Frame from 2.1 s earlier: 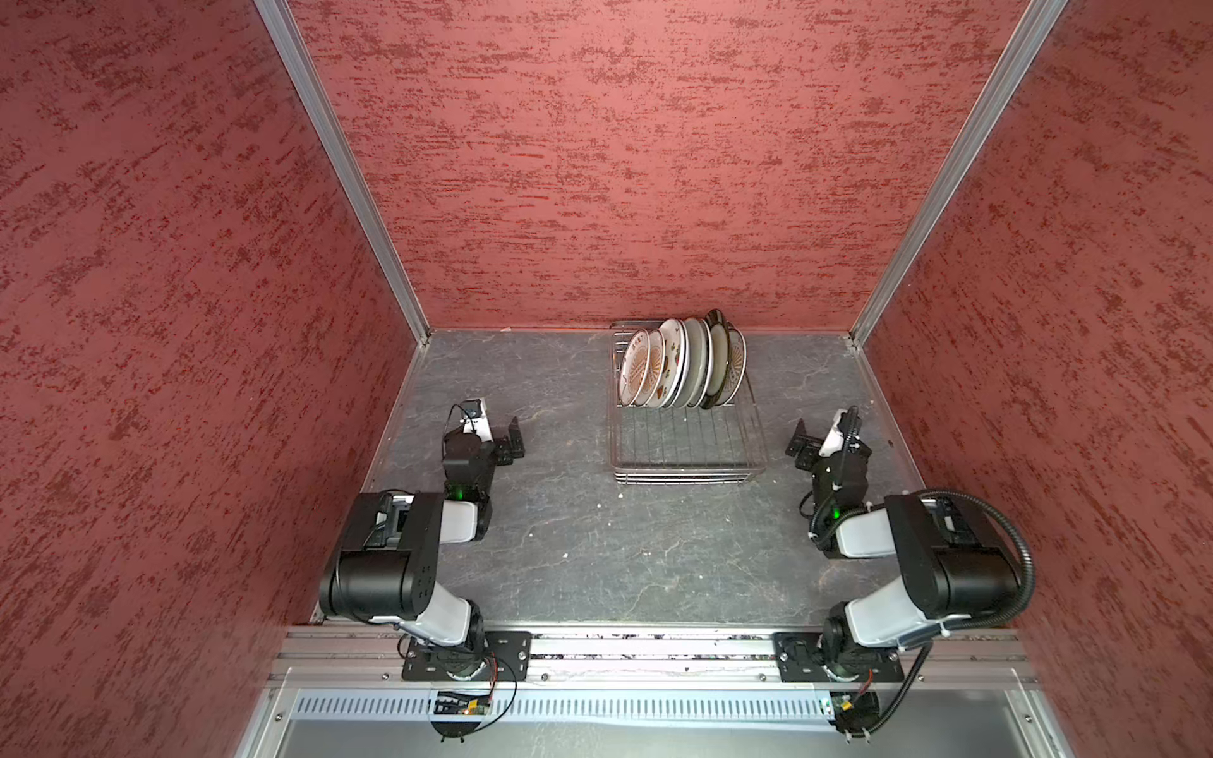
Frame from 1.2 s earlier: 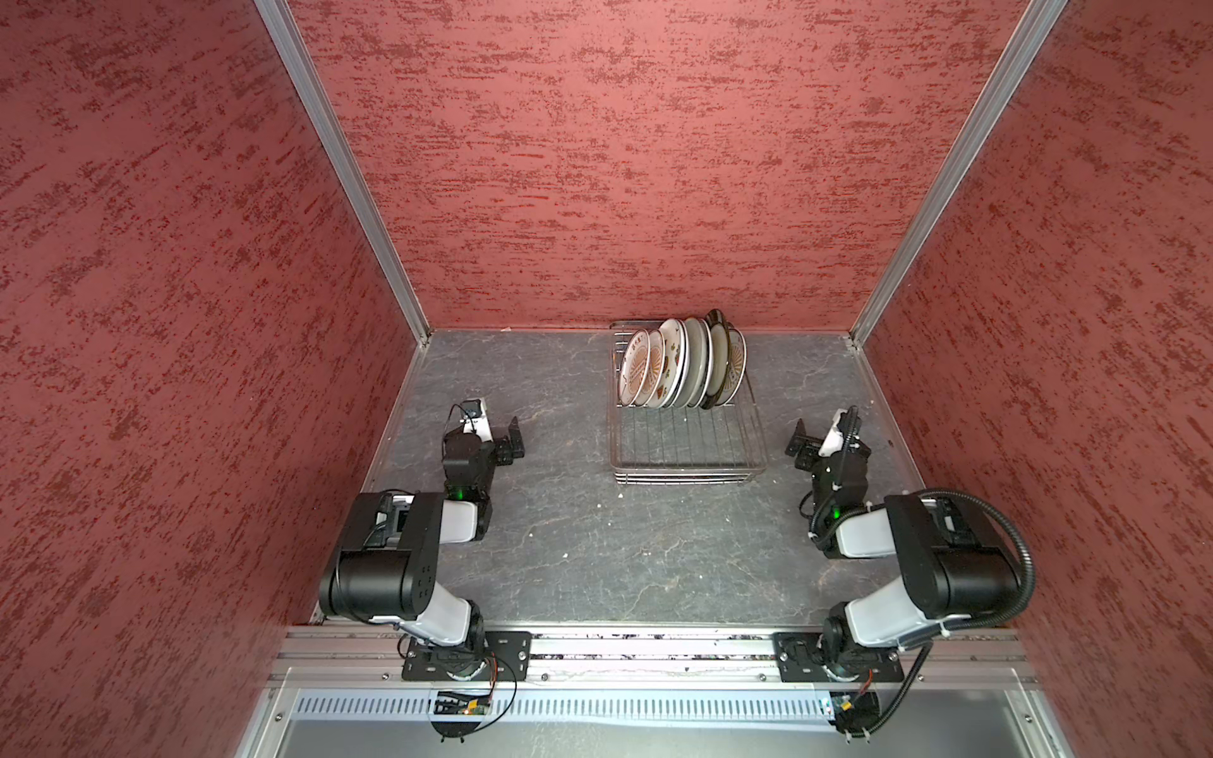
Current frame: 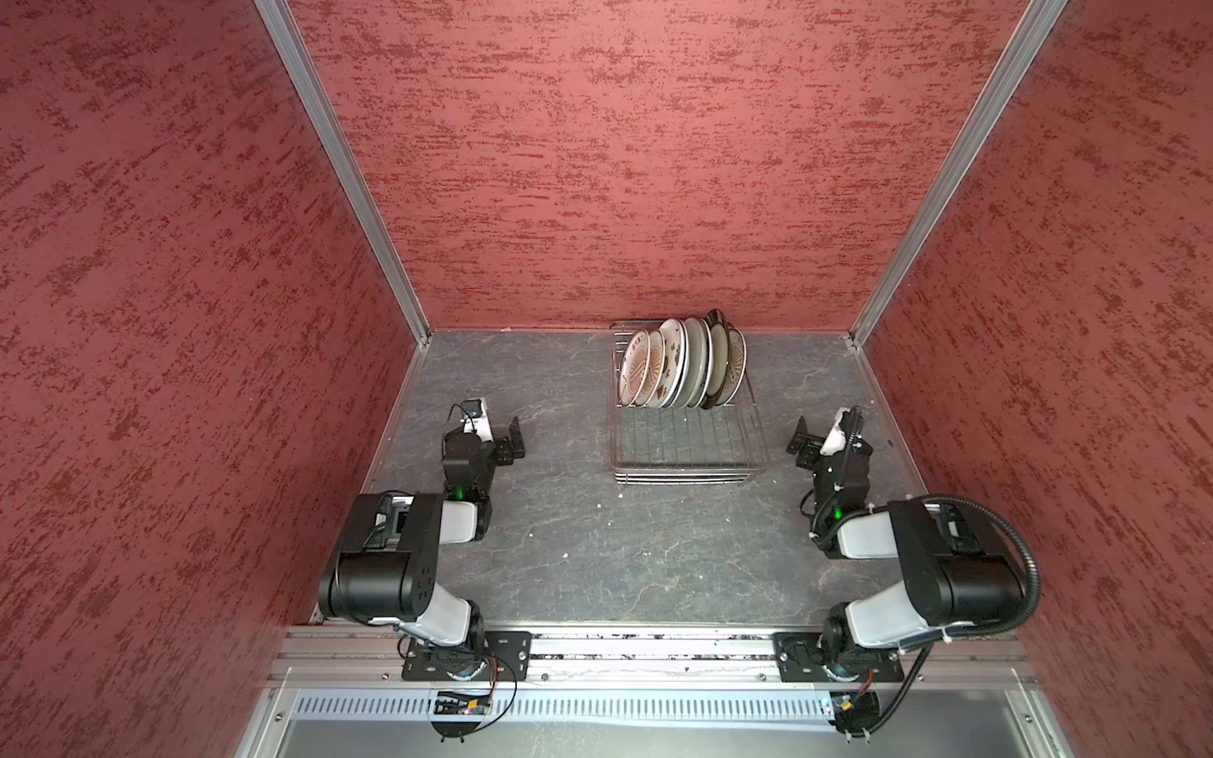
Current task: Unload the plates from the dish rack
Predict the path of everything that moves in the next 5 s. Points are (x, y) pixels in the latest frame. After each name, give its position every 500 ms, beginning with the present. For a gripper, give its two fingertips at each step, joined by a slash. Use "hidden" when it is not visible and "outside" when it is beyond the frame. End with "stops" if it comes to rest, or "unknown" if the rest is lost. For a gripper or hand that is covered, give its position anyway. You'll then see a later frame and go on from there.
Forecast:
robot's left gripper: (471, 423)/(516, 419) (473, 394)/(519, 391) (505, 393)/(530, 385) (560, 370)/(592, 376) (602, 364)/(636, 370) (627, 370)/(664, 373) (629, 374)/(665, 375) (632, 378)/(667, 378) stops
robot's right gripper: (802, 419)/(848, 431) (832, 390)/(880, 408) (825, 385)/(862, 395) (788, 346)/(819, 354) (733, 310)/(771, 319) (716, 312)/(740, 316) (717, 324)/(730, 326) (722, 327)/(730, 328) stops

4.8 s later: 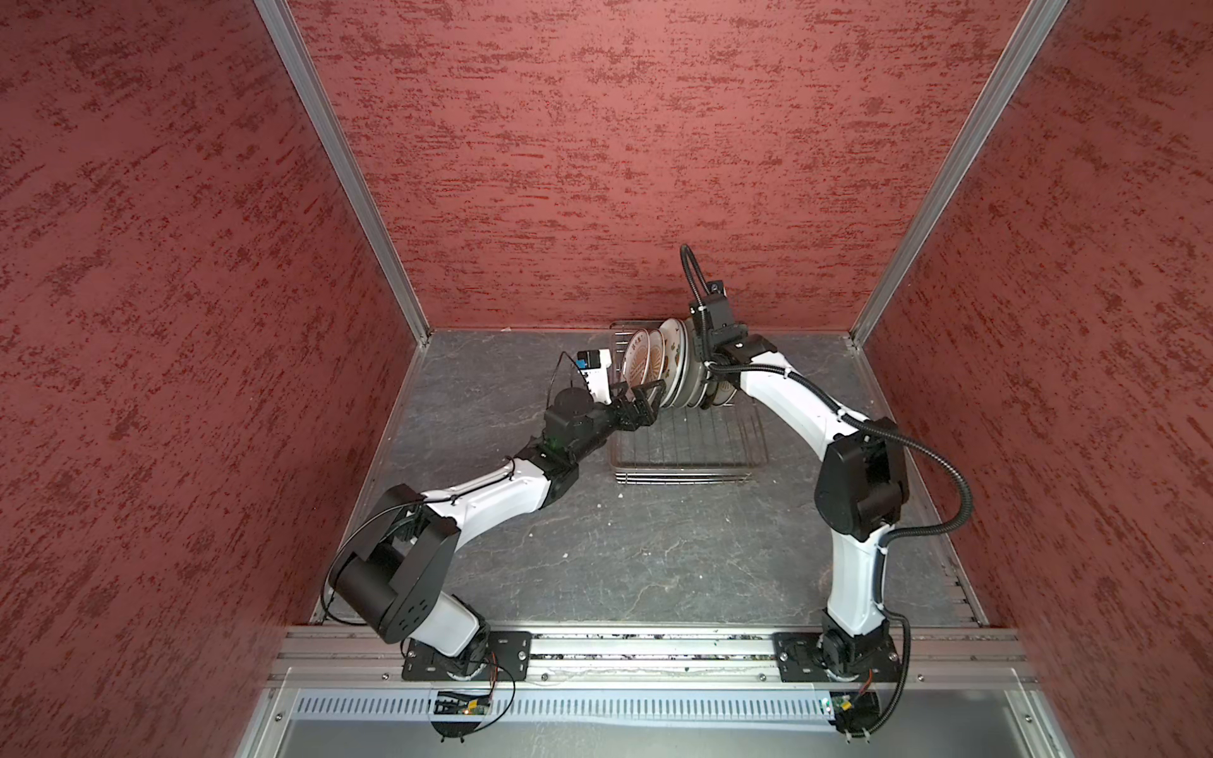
dark striped-rim plate: (715, 360) (719, 358) (740, 352) (769, 364) (738, 403) (725, 427) (716, 443) (711, 444) (708, 442) (696, 451) (674, 445)
robot's left gripper: (629, 384)/(664, 383) (629, 385)/(663, 384) (623, 382)/(656, 382) (617, 380)/(645, 389) (617, 423)/(640, 432) (649, 443)/(670, 447) (660, 455)/(674, 455) (659, 449)/(663, 449) (660, 447)/(662, 446) (652, 450)/(653, 450) (628, 452)/(629, 451)
robot's right gripper: (724, 332)/(727, 331) (733, 322)/(735, 321) (760, 329)/(763, 329) (806, 348)/(809, 348) (781, 391)/(782, 392) (772, 417)/(773, 418) (761, 434)/(761, 434) (757, 431)/(758, 432) (753, 430)/(753, 430) (749, 425)/(756, 429) (746, 422)/(756, 428)

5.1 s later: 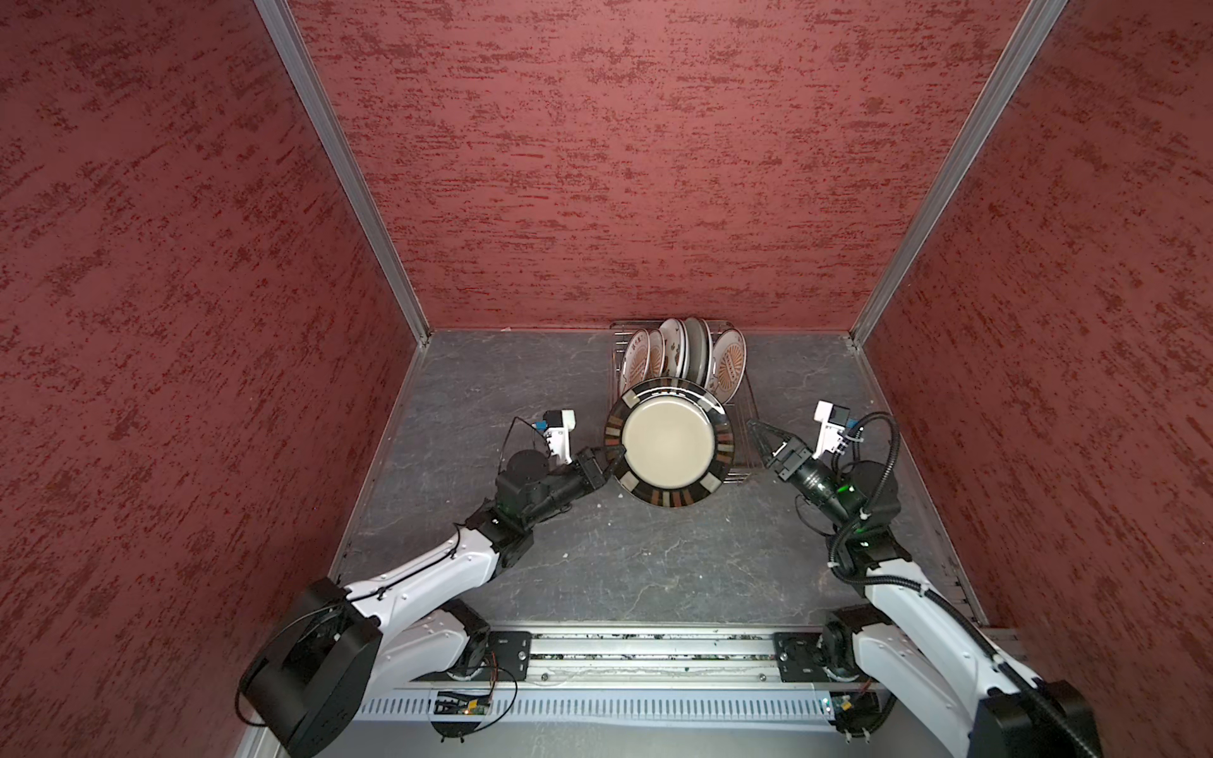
dark striped-rim plate: (669, 443) (600, 421) (553, 411) (527, 416) (518, 422) stops
robot's left gripper: (623, 449)/(624, 448) (561, 439)/(563, 438) (518, 435)/(519, 433) (496, 444)/(497, 442) (490, 454)/(491, 451) (498, 445)/(499, 442) (494, 436)/(495, 432) (491, 438)/(493, 427) (486, 444)/(491, 421) (469, 447)/(476, 410) (477, 443)/(490, 406)
robot's right gripper: (746, 423)/(756, 428) (709, 413)/(723, 410) (648, 409)/(673, 401) (585, 401)/(619, 392) (555, 406)/(591, 395) (544, 421)/(580, 406) (539, 418)/(575, 404) (537, 417)/(574, 404) (538, 417)/(575, 404) (540, 418)/(579, 404) (595, 404)/(640, 394)

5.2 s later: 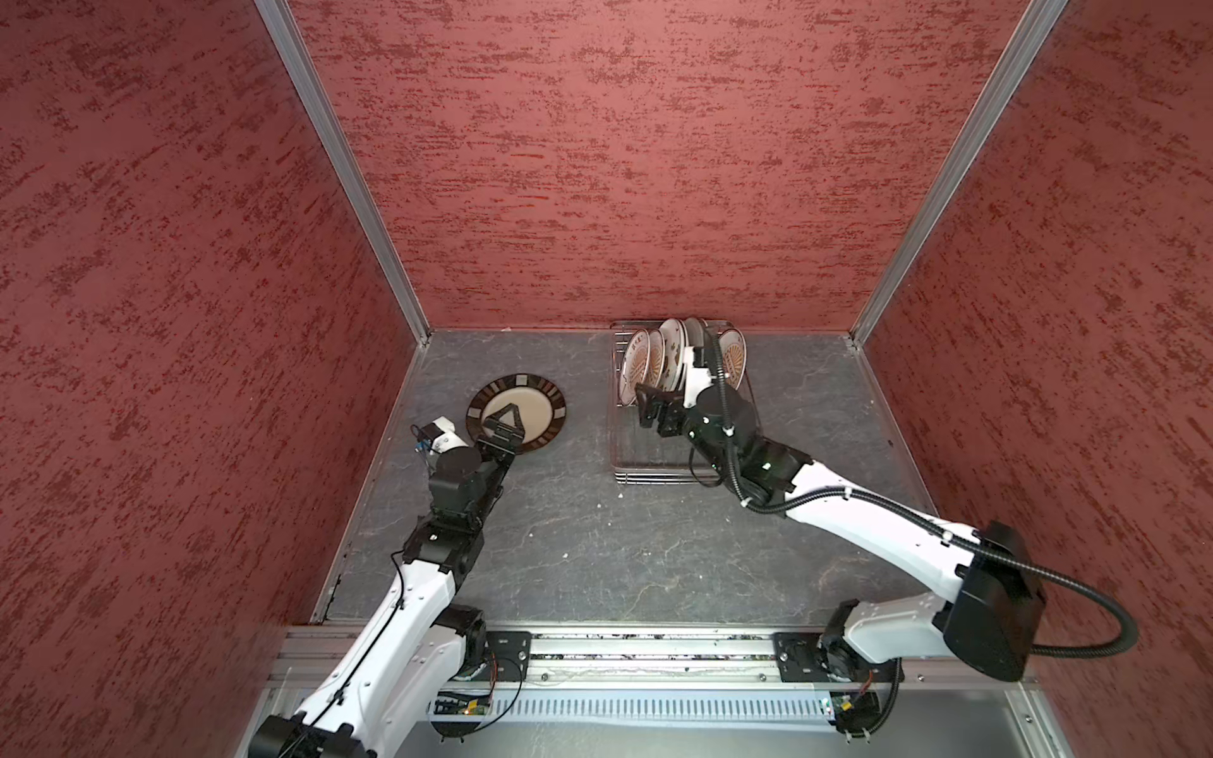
robot's left gripper: (499, 440)/(514, 407) (576, 420)/(604, 411) (613, 411)/(642, 414) (622, 408)/(653, 410) (629, 407)/(662, 410) (632, 408)/(666, 410) (634, 412)/(667, 412) (633, 411)/(666, 409) (629, 406)/(661, 403) (612, 409)/(643, 402) (600, 411)/(629, 403)
robot's right gripper: (638, 387)/(683, 384) (670, 341)/(709, 344) (669, 338)/(696, 339) (680, 336)/(699, 338) (688, 333)/(705, 334) (695, 336)/(706, 337) stops

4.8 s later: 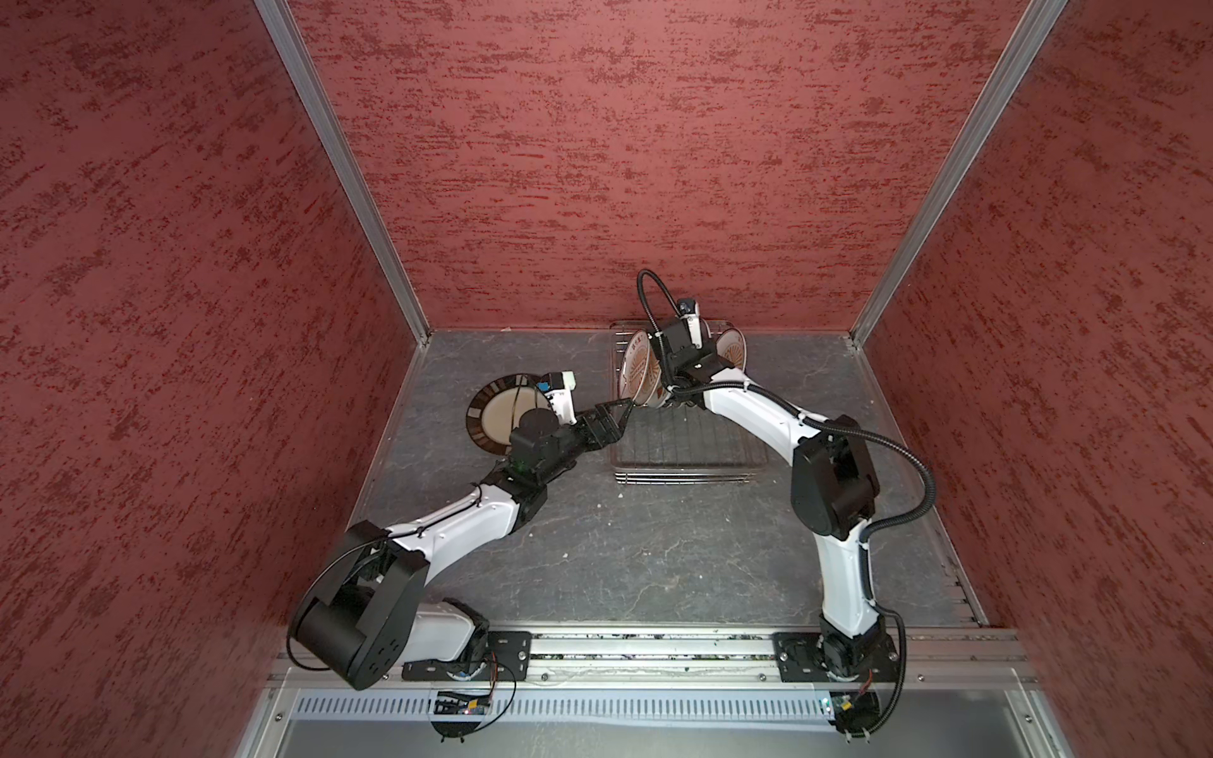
plain cream plate: (690, 360) (684, 352) (686, 345) (695, 343) (706, 344) (733, 363) (729, 404) (706, 428) (705, 428) (701, 431) (691, 437)
robot's left gripper: (603, 410)/(631, 402) (600, 413)/(628, 404) (605, 411)/(631, 404) (605, 409)/(631, 403) (611, 412)/(637, 407) (626, 415)/(651, 418) (637, 439)/(661, 440) (653, 439)/(668, 437) (664, 438)/(667, 437) (658, 435)/(661, 434) (648, 440)/(651, 438)
robot's right gripper: (701, 343)/(705, 343) (698, 335)/(702, 335) (703, 325)/(706, 324) (712, 318)/(716, 317) (727, 317)/(732, 317) (767, 341)/(772, 342) (771, 395)/(774, 395) (749, 415)/(751, 415) (752, 415)/(754, 415) (741, 412)/(746, 413) (724, 403)/(749, 406)

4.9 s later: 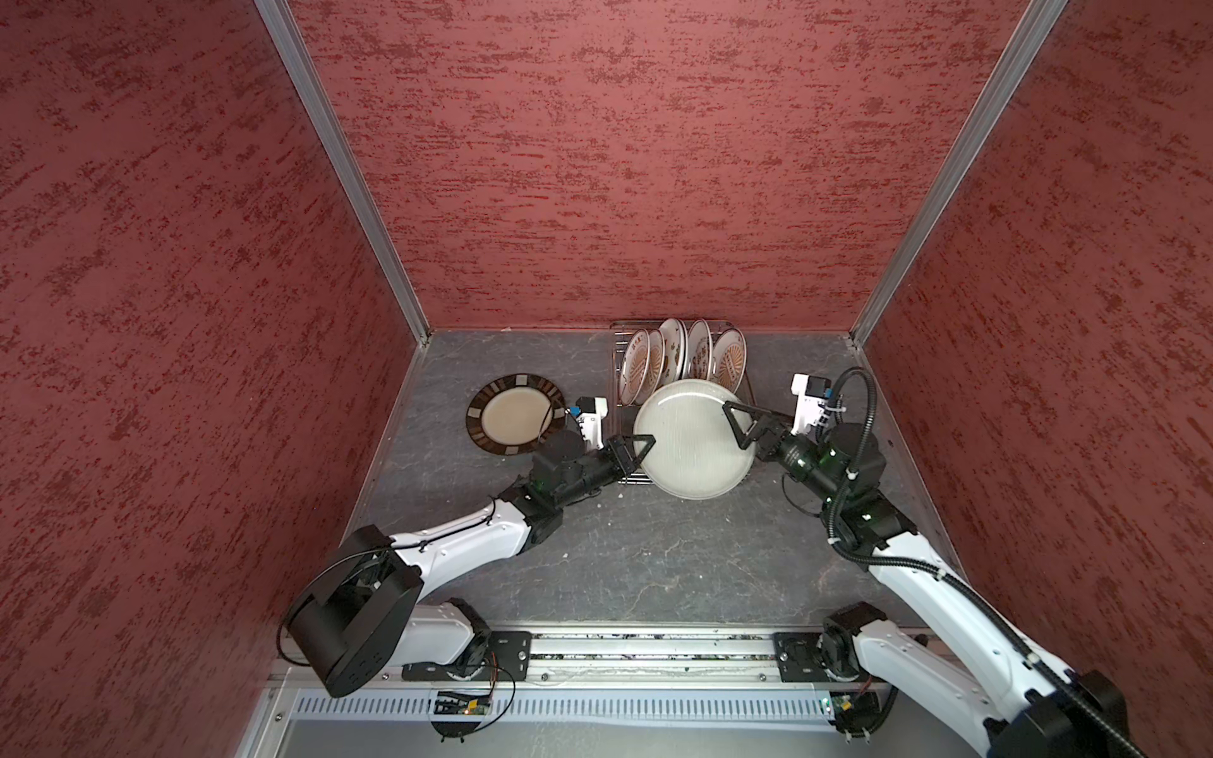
plain cream plate: (694, 440) (680, 426) (627, 404) (565, 400) (535, 401) (514, 402) (511, 406) stops
robot's left gripper: (651, 440)/(654, 439) (637, 428)/(639, 427) (588, 415)/(590, 413) (532, 420)/(534, 417) (499, 424)/(499, 420) (489, 434)/(490, 431) (486, 429)/(487, 425) (490, 434)/(491, 430) (490, 432)/(492, 427) (484, 434)/(489, 422) (478, 435)/(486, 415)
robot's right gripper: (723, 405)/(748, 409) (724, 405)/(750, 407) (699, 420)/(723, 414) (652, 416)/(678, 404) (581, 411)/(614, 396) (548, 401)/(585, 388) (536, 398)/(573, 387) stops

